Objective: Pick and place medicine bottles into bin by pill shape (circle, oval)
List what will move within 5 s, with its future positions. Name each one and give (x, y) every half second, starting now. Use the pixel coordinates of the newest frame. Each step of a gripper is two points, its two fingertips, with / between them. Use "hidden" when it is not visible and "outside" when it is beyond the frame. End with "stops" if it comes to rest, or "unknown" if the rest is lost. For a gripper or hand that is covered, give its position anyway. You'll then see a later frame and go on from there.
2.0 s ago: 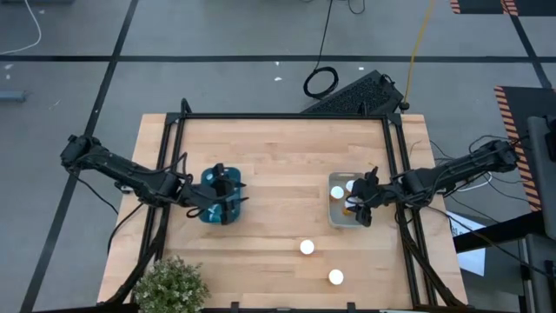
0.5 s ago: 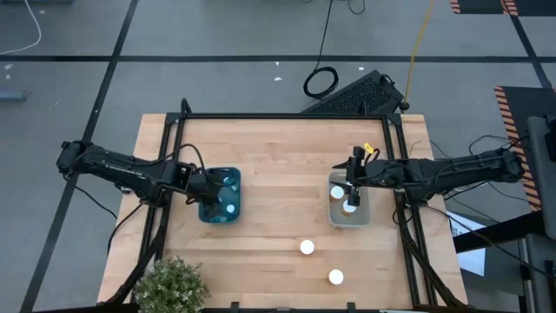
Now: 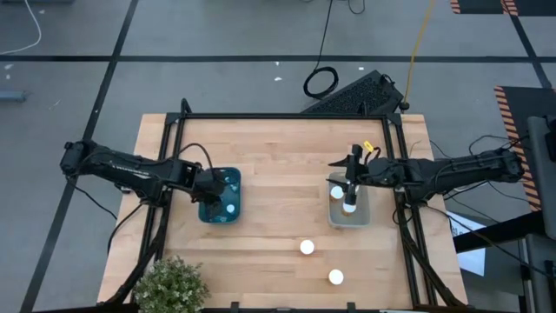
robot's left gripper: (216, 196)/(220, 205) (212, 195)/(216, 204) (213, 196)/(218, 204) (214, 194)/(219, 203) (215, 194)/(218, 202) (215, 198)/(217, 201) (213, 196)/(213, 196) (220, 180)/(217, 191) (220, 183)/(217, 192) stops

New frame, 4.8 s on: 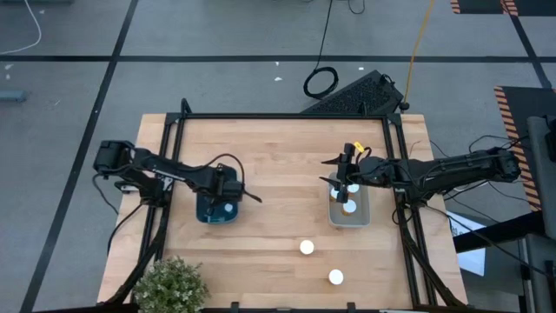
blue bottle with white cap: hidden hidden hidden hidden hidden (253, 157) (254, 161) (259, 165) (262, 167) stops
robot's left gripper: (220, 186)/(217, 194) (219, 188)/(216, 194) (219, 185)/(217, 190) (224, 178)/(223, 185) (234, 151)/(236, 158) (254, 147)/(255, 155) (253, 155)/(254, 163) (262, 162)/(262, 171) stops
robot's right gripper: (320, 176)/(322, 163) (319, 176)/(322, 163) (319, 176)/(321, 163) (305, 177)/(307, 164) (272, 182)/(274, 169) (263, 170)/(265, 154) (267, 170)/(270, 153) (268, 177)/(269, 159) (269, 178)/(269, 160) stops

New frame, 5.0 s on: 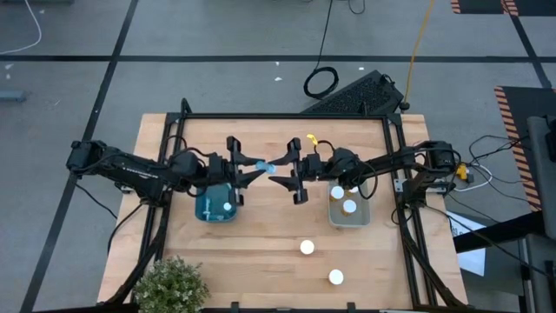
blue bottle with white cap: (266, 168) (265, 169) (260, 177) (263, 182) (266, 182) (269, 180) (271, 177) (269, 171) (267, 165) (267, 160) (267, 155)
robot's left gripper: (266, 162)/(266, 170) (265, 162)/(266, 172) (247, 153)/(251, 174) (254, 170)/(256, 189) (267, 170)/(269, 184) (268, 175)/(268, 182) (268, 174)/(269, 182) (269, 174)/(269, 182) (257, 168)/(258, 175) (268, 158)/(269, 166) (268, 154)/(268, 162)
robot's right gripper: (269, 177)/(268, 164) (268, 175)/(267, 167) (265, 181)/(264, 173) (268, 187)/(268, 181) (276, 183)/(277, 176) (277, 182)/(277, 175) (276, 181)/(276, 174) (276, 181)/(276, 174) (284, 183)/(284, 165) (287, 172)/(287, 155) (284, 162)/(284, 147)

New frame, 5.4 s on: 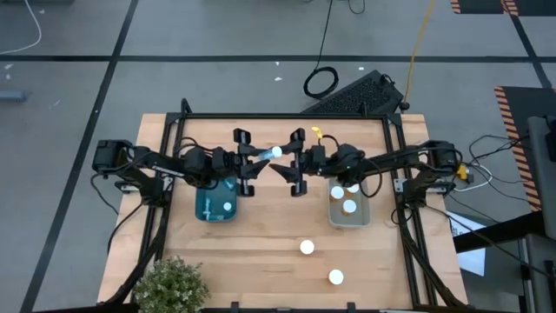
blue bottle with white cap: (269, 154) (271, 156) (271, 160) (272, 164) (273, 164) (273, 164) (274, 164) (275, 165) (276, 171) (279, 177) (282, 179)
robot's left gripper: (269, 153)/(269, 161) (270, 154)/(270, 162) (271, 157)/(271, 165) (271, 163)/(271, 171) (272, 162)/(272, 170) (273, 162)/(272, 170) (274, 160)/(274, 168) (274, 158)/(274, 166) (268, 151)/(269, 172) (261, 157)/(263, 175) (282, 164)/(283, 185)
robot's right gripper: (270, 163)/(270, 149) (271, 166)/(271, 151) (271, 169)/(271, 154) (273, 176)/(273, 160) (274, 177)/(273, 162) (273, 172)/(273, 164) (271, 173)/(271, 162) (271, 171)/(270, 164) (274, 176)/(273, 169) (276, 184)/(276, 178) (280, 184)/(280, 178)

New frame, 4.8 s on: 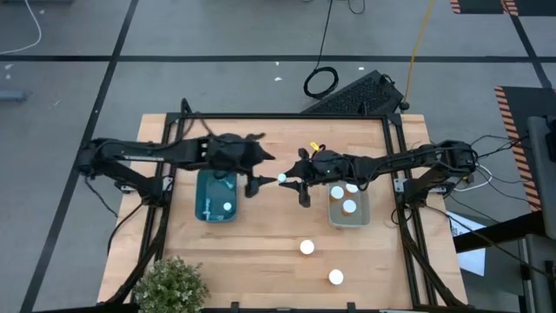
robot's left gripper: (275, 160)/(277, 180) (284, 169)/(285, 187) (286, 171)/(286, 181) (285, 170)/(285, 178) (285, 170)/(285, 177) (282, 168)/(282, 175) (257, 174)/(257, 181) (232, 175)/(234, 181) (216, 178)/(219, 183) stops
robot's right gripper: (279, 184)/(279, 178) (280, 182)/(281, 176) (280, 181)/(281, 175) (280, 179)/(281, 173) (280, 177)/(281, 171) (282, 179)/(284, 167) (290, 182)/(291, 169) (291, 180)/(292, 167) (292, 170)/(294, 158) stops

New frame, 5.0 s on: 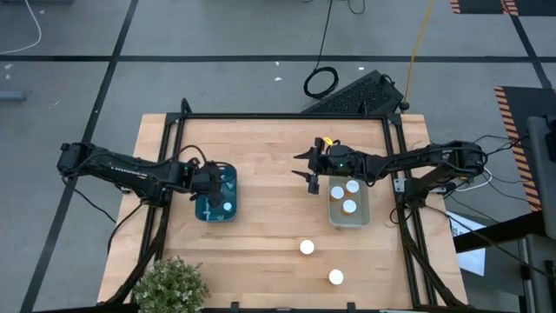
robot's left gripper: (214, 178)/(219, 186) (215, 178)/(220, 186) (219, 176)/(224, 184) (226, 170)/(230, 179) (226, 174)/(230, 183) (230, 179)/(231, 189) stops

